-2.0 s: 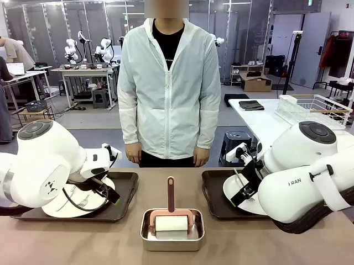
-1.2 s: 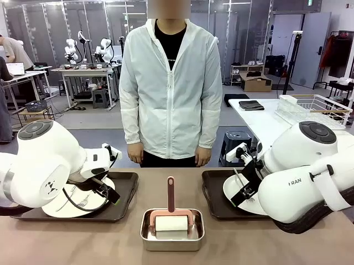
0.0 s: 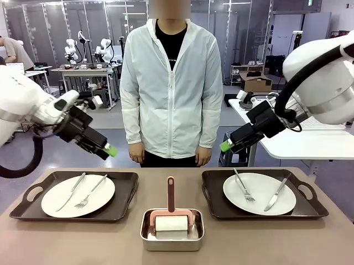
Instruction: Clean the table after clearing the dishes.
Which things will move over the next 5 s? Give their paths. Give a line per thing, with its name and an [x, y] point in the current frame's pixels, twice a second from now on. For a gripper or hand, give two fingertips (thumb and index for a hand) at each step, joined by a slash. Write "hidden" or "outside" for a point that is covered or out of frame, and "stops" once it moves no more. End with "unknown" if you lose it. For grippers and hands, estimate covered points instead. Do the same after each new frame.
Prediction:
hand on the left: [143, 159]/[142, 163] [143, 159]/[141, 164] [143, 160]/[141, 164] [143, 160]/[141, 164] [143, 160]/[141, 165] [143, 160]/[141, 165] [144, 161]/[141, 165] [144, 161]/[142, 165] [144, 161]/[142, 165] [145, 161]/[143, 165] [162, 161]/[161, 166]
hand on the right: [196, 162]/[198, 166] [197, 162]/[198, 167] [197, 162]/[199, 167] [197, 163]/[199, 167] [197, 163]/[199, 167] [197, 163]/[199, 167] [197, 163]/[199, 167] [197, 163]/[199, 167] [197, 163]/[199, 167] [197, 163]/[199, 167] [214, 162]/[216, 167]
robot's left gripper: [115, 154]/[108, 157] [108, 132]/[108, 147] [109, 131]/[108, 147] [109, 125]/[113, 143] [77, 135]/[79, 153] [79, 139]/[77, 156] [71, 139]/[70, 157] [8, 139]/[10, 158] outside stops
robot's right gripper: [231, 151]/[222, 148] [230, 155]/[228, 141] [230, 154]/[228, 140] [247, 162]/[247, 146] [280, 169]/[279, 153] [280, 169]/[279, 153] [286, 170]/[286, 154] [327, 169]/[327, 153] [348, 169]/[349, 152] stops

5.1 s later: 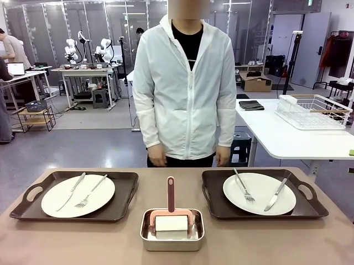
dark brown tray: [263, 195] [263, 195] [262, 194] [261, 176] [263, 145] [262, 125] [265, 121] [267, 120] [268, 120] hidden hidden
white plate: [259, 194] [259, 194] [259, 193] [260, 175] [263, 143] [262, 123] [264, 119] [265, 118] [266, 118] hidden hidden
silver fork: [244, 187] [244, 187] [244, 186] [246, 171] [253, 143] [258, 124] [262, 120] [264, 119] [265, 119] hidden hidden
silver knife: [275, 195] [275, 195] [275, 194] [270, 175] [266, 142] [262, 123] [265, 118] [266, 118] [267, 118] hidden hidden
hand on the left: [165, 161]/[164, 166] [191, 164]/[190, 171] [205, 175]/[201, 183] [211, 169]/[208, 176] [233, 149]/[230, 154] [255, 132]/[252, 136] [263, 126]/[260, 130] [265, 121]/[262, 125] [266, 116]/[263, 119] outside outside
hand on the right: [217, 162]/[219, 167] [255, 164]/[261, 168] [280, 170]/[290, 170] [268, 153]/[278, 154] [252, 127]/[259, 126] [240, 113]/[244, 111] outside outside outside outside outside
robot's right gripper: [348, 169]/[349, 152] [348, 169]/[349, 152] [348, 169]/[349, 152] [348, 169]/[349, 152] [348, 169]/[349, 153] [348, 169]/[349, 153] [348, 169]/[349, 153] [338, 160]/[338, 146] [277, 135]/[278, 136] [223, 176]/[226, 191] [225, 176]/[229, 190]

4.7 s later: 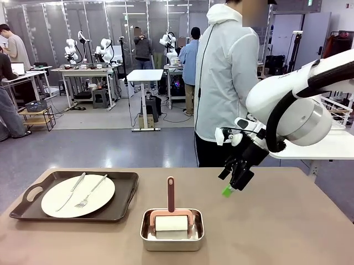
pink lint roller: [171, 213] [171, 213] [171, 213] [171, 213] [171, 213] [171, 213] [171, 213] [171, 213] [171, 213] [171, 213] [172, 203]
robot's right gripper: [221, 179]/[224, 195] [226, 176]/[229, 190] [215, 176]/[219, 188] [193, 172]/[196, 182] [182, 181]/[181, 191] [178, 180]/[176, 191] [171, 182]/[168, 192] [172, 186]/[169, 196] [172, 193]/[170, 200] [172, 197]/[172, 199] [172, 194]/[172, 195]

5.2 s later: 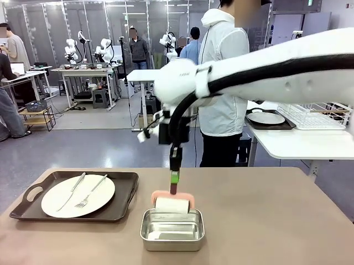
pink lint roller: [173, 195] [191, 183] [210, 171] [210, 172] [213, 176] [217, 187] [224, 190] [231, 193] [243, 196] [266, 196] [295, 195]
white plate: [266, 118] hidden hidden hidden hidden [265, 118] [265, 113] [265, 108] [264, 104] [274, 101] [297, 96]
dark gray cloth: [258, 98] hidden hidden [251, 97] hidden hidden hidden hidden [267, 100] [267, 98] [261, 100]
hand on the left: outside outside outside outside outside outside outside outside [264, 101]/[261, 107] [271, 100]/[268, 106] [291, 95]/[288, 101]
robot's right gripper: [175, 183]/[174, 185] [203, 155]/[200, 155] [223, 161]/[219, 160] [223, 163]/[219, 161] [226, 167]/[223, 165] [230, 181]/[226, 178] [229, 189]/[225, 186] [238, 191]/[234, 187] [257, 191]/[253, 188] [277, 191]/[274, 187] [306, 187]/[302, 184]

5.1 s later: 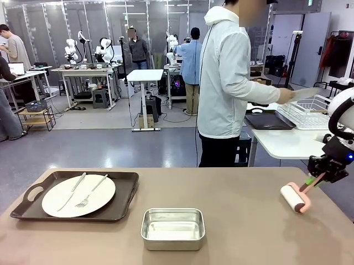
pink lint roller: [300, 194] [303, 194] [306, 193] [308, 193] [308, 193] [309, 192] [310, 190] [308, 159] [295, 133] [244, 137] [214, 160]
white plate: [301, 94] [311, 97] [321, 99] [327, 100] stops
dark gray cloth: [260, 101] hidden hidden hidden hidden [255, 104] [252, 105] stops
hand on the left: [295, 94]/[291, 100] [312, 91]/[310, 97] [330, 88]/[328, 94] [320, 95]/[317, 101] [273, 112]/[269, 118] [246, 124]/[242, 128] [239, 132]/[234, 136] [233, 132]/[227, 136] [223, 132]/[217, 136] [194, 137]/[190, 142] [141, 147]/[139, 152]
hand on the right: outside outside outside outside outside [249, 105]/[253, 103] outside outside [229, 128]/[229, 133] [217, 133]/[218, 137] [196, 146]/[197, 150]
robot's right gripper: [312, 186]/[307, 183] [318, 184]/[313, 182] [318, 184]/[313, 182] [319, 182]/[314, 180] [319, 183]/[314, 181] [319, 183]/[314, 181] [321, 179]/[315, 178] [329, 143]/[324, 143] [307, 119]/[303, 120] [247, 121]/[246, 125] [218, 147]/[219, 151]

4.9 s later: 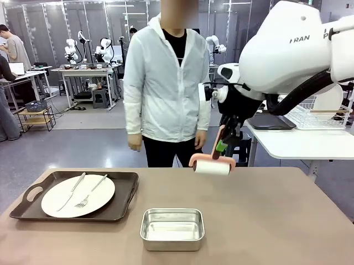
pink lint roller: [214, 159] [212, 162] [210, 165] [196, 193] [178, 204] [169, 207] [167, 207] [168, 211] stops
hand on the left: [141, 146]/[138, 151] [144, 151]/[142, 156] [148, 155]/[146, 160] [153, 159]/[151, 163] [147, 162]/[144, 167] [136, 163]/[134, 168] [134, 164]/[132, 168] [134, 164]/[131, 168] [135, 163]/[133, 168] stops
hand on the right: [196, 145]/[196, 149] [199, 150]/[200, 155] [202, 156]/[203, 161] [210, 162]/[212, 166] [202, 164]/[203, 168] [195, 164]/[196, 168] stops
robot's right gripper: [219, 142]/[220, 146] [219, 148]/[219, 153] [216, 149]/[217, 153] [199, 177]/[199, 182] [178, 191]/[177, 196] [168, 193]/[167, 197] [164, 193]/[163, 198] [168, 197]/[167, 201] [170, 198]/[169, 204] [175, 185]/[171, 201] [177, 172]/[174, 190]

